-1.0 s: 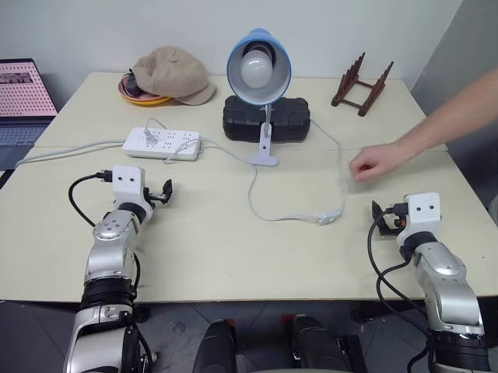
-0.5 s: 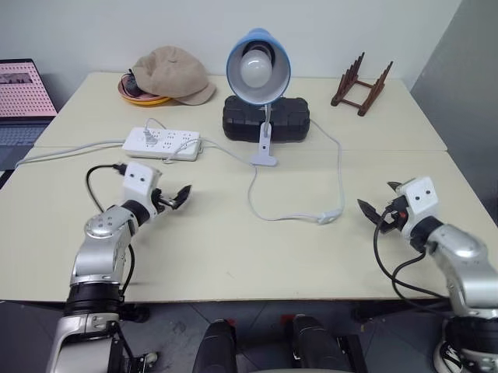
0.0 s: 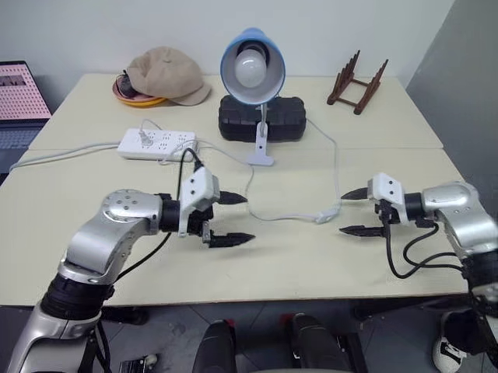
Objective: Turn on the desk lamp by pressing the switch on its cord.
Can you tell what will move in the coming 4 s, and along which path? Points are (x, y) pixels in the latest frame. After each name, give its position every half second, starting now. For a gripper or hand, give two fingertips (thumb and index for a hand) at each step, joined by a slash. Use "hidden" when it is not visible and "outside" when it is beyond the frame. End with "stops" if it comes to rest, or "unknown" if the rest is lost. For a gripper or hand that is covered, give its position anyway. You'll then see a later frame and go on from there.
white inline cord switch: (328, 217) (328, 217) (321, 213) (292, 207) (288, 209) (285, 212) (284, 210) (286, 207) (289, 211)
left gripper: (248, 200)/(255, 236) (258, 203)/(263, 241) (258, 205)/(265, 241) (264, 202)/(276, 228) (274, 205)/(283, 226) (280, 209)/(283, 222) (274, 213)/(278, 227) (249, 203)/(260, 228) (226, 183)/(242, 215)
right gripper: (339, 229)/(340, 198) (331, 230)/(327, 203) (327, 218)/(327, 209) (298, 217)/(300, 206) (295, 220)/(296, 209) (292, 223)/(294, 212) (290, 221)/(293, 210) (293, 216)/(295, 204) (298, 217)/(298, 204)
human hand: outside (490, 191)/(496, 195) (459, 177)/(468, 185) (476, 197)/(482, 204) outside outside outside (471, 188)/(478, 196) (478, 194)/(484, 201)

